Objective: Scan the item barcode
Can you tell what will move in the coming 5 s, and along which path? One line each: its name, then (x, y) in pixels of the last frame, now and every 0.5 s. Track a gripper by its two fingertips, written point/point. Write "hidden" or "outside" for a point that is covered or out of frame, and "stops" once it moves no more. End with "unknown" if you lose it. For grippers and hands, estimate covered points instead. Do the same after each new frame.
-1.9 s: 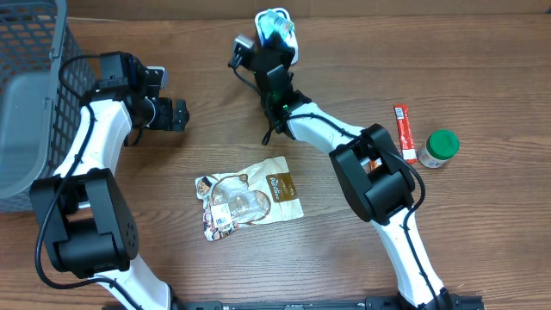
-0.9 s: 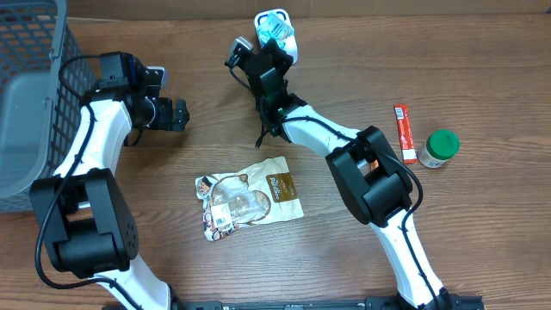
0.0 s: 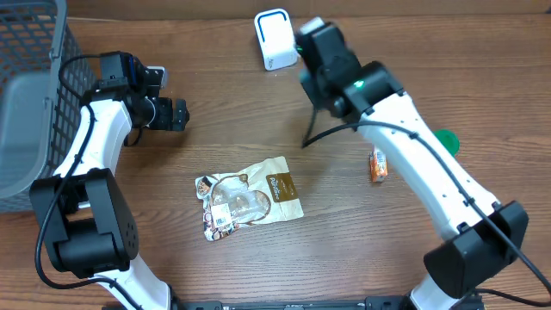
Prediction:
teal packet: (315, 84) (333, 138) (336, 152) (355, 143) (375, 132) (393, 123) stops
robot's right gripper: (334, 86)/(334, 85) (347, 134)/(347, 134) (347, 148)/(348, 147) (349, 143)/(349, 143) (367, 120)/(367, 120) (404, 119)/(404, 119) (398, 125)/(426, 128) (389, 133)/(421, 136) (374, 159)/(399, 163) (374, 164)/(387, 166) (369, 162)/(377, 163)

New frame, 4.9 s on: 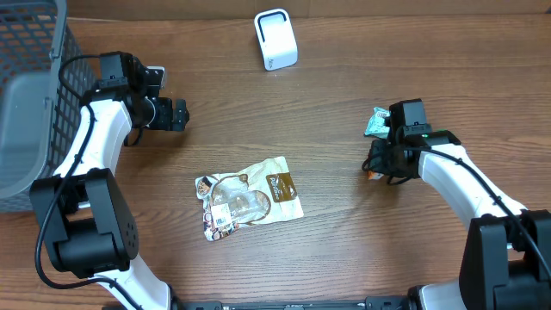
small orange tissue pack: (375, 163) hidden hidden hidden (345, 165) (337, 166) (325, 165) stops
robot's right gripper: (372, 162)/(380, 163) (339, 166)/(347, 165) (337, 163)/(359, 163) (333, 157)/(353, 157) (356, 154)/(362, 154) (344, 162)/(349, 163) (339, 164)/(345, 165) (336, 165)/(343, 166) (332, 168)/(339, 168) stops

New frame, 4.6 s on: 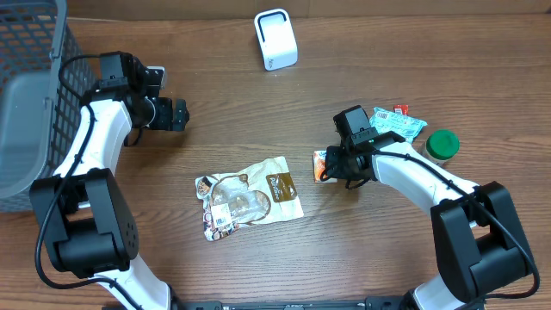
small orange tissue pack: (325, 166) (326, 166) (327, 166) (328, 156) (325, 93) hidden hidden (283, 13) (287, 22) (317, 62) (355, 108)
robot's right gripper: (331, 169)/(339, 169) (331, 169)/(338, 169) (333, 169)/(334, 169) (336, 154)/(336, 154) (341, 87)/(341, 87) (319, 38)/(319, 38) (295, 24)/(295, 24) (292, 21)/(292, 21) (294, 31)/(294, 31) (355, 78)/(355, 77) (398, 137)/(398, 137)

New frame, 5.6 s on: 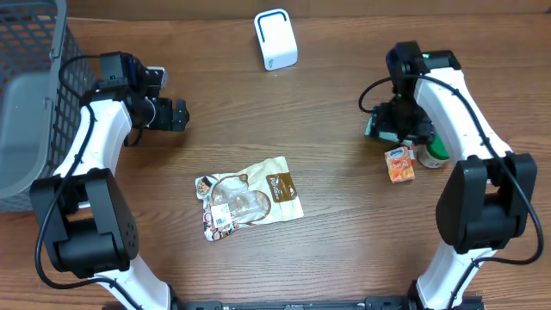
robot's left gripper: (149, 115)/(186, 117) (148, 111)/(185, 113) (156, 124)/(192, 119) (185, 182)/(214, 162) (208, 201)/(238, 189) (177, 192)/(213, 178) (182, 223)/(221, 210) (184, 229)/(225, 213) (204, 220)/(240, 205) (229, 210)/(239, 206) (220, 206)/(220, 206)
robot's right gripper: (373, 139)/(407, 143) (298, 159)/(334, 158) (273, 175)/(311, 169) stops

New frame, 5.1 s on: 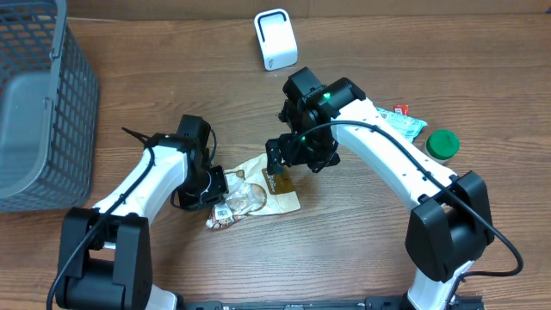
cream and brown snack pouch: (248, 190) (251, 185) (252, 180) (254, 175) (254, 175) (254, 175) (254, 175) (255, 175) (256, 176) (254, 184) (256, 180)
robot's left gripper: (220, 203)/(220, 203) (221, 189)/(221, 189) (220, 170)/(220, 170) (232, 156)/(232, 156) (206, 160)/(238, 151) (208, 179)/(240, 168) (204, 197)/(237, 181) (207, 193)/(235, 178) (217, 184)/(235, 173) (222, 185)/(229, 182) (223, 177)/(231, 173)
robot's right gripper: (270, 174)/(308, 167) (265, 165)/(302, 157) (269, 154)/(307, 152) (300, 131)/(331, 140) (292, 142)/(323, 146) (275, 155)/(305, 150) (273, 159)/(303, 153) (274, 159)/(305, 155) (274, 159)/(305, 155) (280, 166)/(311, 164) (287, 168)/(316, 174)

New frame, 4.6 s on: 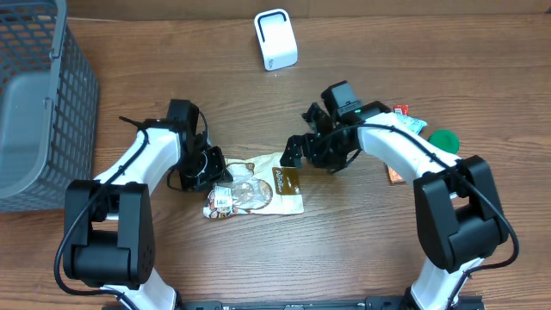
cream and brown snack pouch: (254, 186) (257, 179) (251, 182) (246, 182) (242, 181) (241, 147) (243, 91) (245, 35) (250, 14) (259, 16) (267, 18)
robot's left gripper: (222, 184)/(228, 181) (224, 177)/(232, 173) (223, 178)/(232, 174) (224, 178)/(233, 174) (212, 167)/(234, 157) (145, 133)/(185, 120) (140, 133)/(180, 120) stops
robot's right gripper: (283, 164)/(314, 164) (281, 169)/(309, 175) (255, 178)/(282, 183) (259, 179)/(271, 182) (255, 182)/(261, 182) (255, 176)/(257, 176) (257, 124)/(260, 122) (265, 48)/(268, 43) (273, 30)/(276, 26) (278, 34)/(281, 30) (280, 33)/(282, 28)

